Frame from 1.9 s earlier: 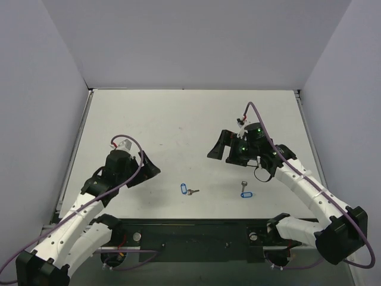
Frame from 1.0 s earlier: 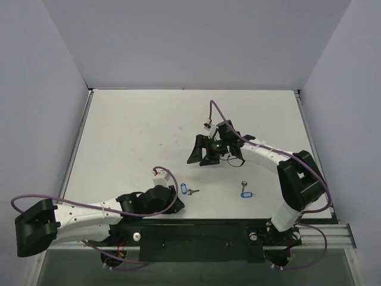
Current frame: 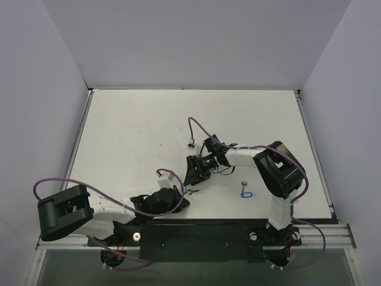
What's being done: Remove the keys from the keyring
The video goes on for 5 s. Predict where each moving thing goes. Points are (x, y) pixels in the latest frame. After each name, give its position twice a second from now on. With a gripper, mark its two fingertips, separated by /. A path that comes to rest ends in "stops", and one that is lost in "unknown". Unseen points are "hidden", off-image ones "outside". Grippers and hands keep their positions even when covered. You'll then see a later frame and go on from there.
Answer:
keyring with silver key and blue tag: (188, 190) (188, 193) (187, 195) (186, 194) (186, 195) (186, 196) stops
robot's left gripper: (188, 202)/(188, 202) (189, 201)/(189, 201) (189, 200)/(189, 200) (190, 200)/(190, 200) (189, 201)/(189, 201) (182, 197)/(182, 197) (175, 205)/(175, 205) (183, 205)/(183, 205) (185, 204)/(185, 204) (185, 204)/(185, 204) (182, 205)/(182, 205)
robot's right gripper: (185, 185)/(191, 185) (186, 195)/(191, 193) (187, 196)/(190, 196) (186, 195)/(188, 194) (188, 195)/(189, 194) (189, 189)/(190, 189) (183, 188)/(189, 188) (181, 193)/(186, 193) (181, 199)/(185, 199) (183, 200)/(185, 200) (185, 201)/(186, 201)

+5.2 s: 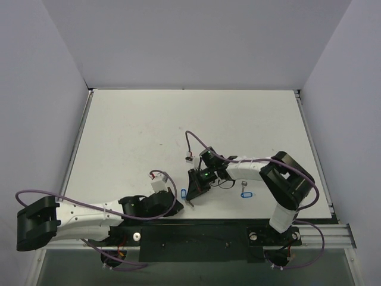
keyring with silver key and blue tag: (187, 198) (188, 201) (189, 208) (192, 203) (195, 200) (197, 198) (196, 197) (195, 195) (194, 195) (194, 196) (194, 188)
robot's left gripper: (182, 206)/(182, 206) (168, 195)/(175, 196) (168, 188)/(178, 194) (174, 191)/(180, 202) (181, 171)/(186, 176) (187, 180)/(188, 187) (188, 183)/(189, 188) (189, 184)/(190, 188) (190, 188)/(190, 191) (191, 191)/(191, 191) (191, 184)/(191, 184)
robot's right gripper: (187, 199)/(188, 199) (188, 198)/(189, 197) (189, 204)/(190, 203) (191, 199)/(191, 198) (194, 198)/(195, 197) (198, 195)/(199, 194) (196, 193)/(197, 192) (195, 192)/(195, 191) (194, 191)/(194, 190) (194, 191)/(194, 191) (198, 182)/(202, 175)

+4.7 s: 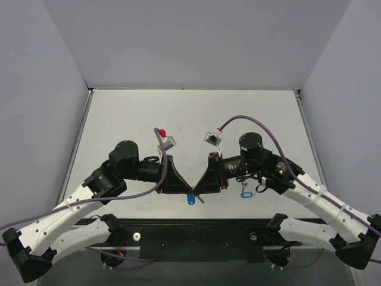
keyring with silver key and blue tag: (194, 197) (195, 182) (194, 168) (194, 166) (193, 165) (192, 166) (190, 168) (188, 172) (186, 173) stops
robot's left gripper: (192, 191)/(192, 191) (191, 176)/(191, 176) (190, 163)/(190, 163) (189, 161)/(189, 161) (188, 161)/(188, 161) (187, 160)/(187, 160) (177, 159)/(180, 162) (182, 161)/(184, 162) stops
robot's right gripper: (193, 191)/(195, 188) (203, 172)/(207, 165) (201, 162)/(205, 159) (195, 162)/(197, 160) (191, 162)/(193, 160) (191, 161)/(191, 160) (192, 163)/(193, 163) (185, 169)/(185, 169) (184, 170)/(185, 169) (184, 169)/(186, 167) (182, 169)/(183, 168)

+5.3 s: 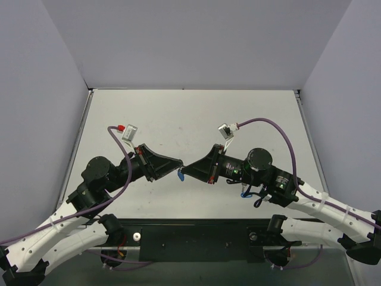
keyring with silver key and blue tag: (183, 172) (183, 174) (182, 178) (182, 181) (182, 182) (182, 182) (182, 182) (182, 180) (182, 179) (181, 183) (182, 186)
robot's left gripper: (182, 162)/(182, 162) (175, 164)/(179, 166) (177, 169)/(179, 172) (175, 172)/(176, 175) (171, 172)/(172, 177) (176, 174)/(175, 179) (177, 176)/(177, 177) (178, 174)/(178, 174) (181, 171)/(181, 171) (178, 171)/(180, 175) (181, 177)/(182, 180)
robot's right gripper: (182, 169)/(182, 169) (183, 171)/(184, 171) (183, 177)/(183, 176) (183, 180)/(183, 179) (184, 182)/(184, 181) (183, 181)/(183, 179) (181, 181)/(181, 180) (181, 179)/(182, 178) (183, 175)/(183, 174) (182, 179)/(182, 178) (182, 184)/(182, 183)

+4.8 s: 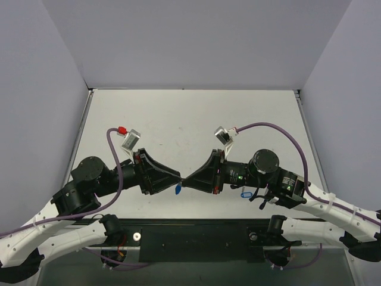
robot's left gripper: (180, 174)/(182, 178) (182, 180)/(182, 180) (182, 177)/(182, 177) (181, 173)/(181, 173) (181, 173)/(181, 173) (177, 172)/(179, 176) (177, 175)/(178, 177) (177, 178)/(177, 178) (175, 175)/(175, 175) (173, 172)/(173, 172) (171, 169)/(171, 169)

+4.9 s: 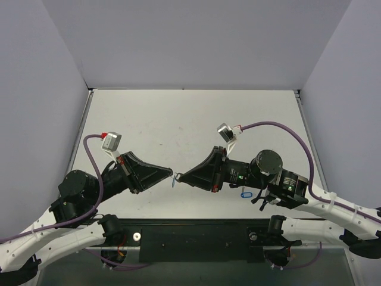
keyring with silver key and blue tag: (177, 179) (176, 180) (176, 184) (176, 191) (179, 193) (180, 193) (181, 194) (186, 194) (190, 188) (191, 180) (187, 177)
robot's left gripper: (171, 170)/(171, 170) (167, 165)/(167, 165) (164, 165)/(164, 166) (167, 169)/(169, 176) (170, 179)/(170, 187) (178, 182)/(178, 190) (180, 186)/(180, 190) (184, 189)/(184, 189) (187, 182)/(187, 182) (188, 173)/(188, 173) (185, 171)/(186, 175)
robot's right gripper: (180, 178)/(180, 177) (177, 179)/(177, 178) (177, 181)/(177, 180) (178, 188)/(178, 187) (183, 191)/(183, 190) (183, 191)/(183, 190) (183, 191)/(183, 189) (185, 191)/(185, 190) (188, 184)/(189, 182) (188, 176)/(189, 174) (187, 178)/(187, 176)

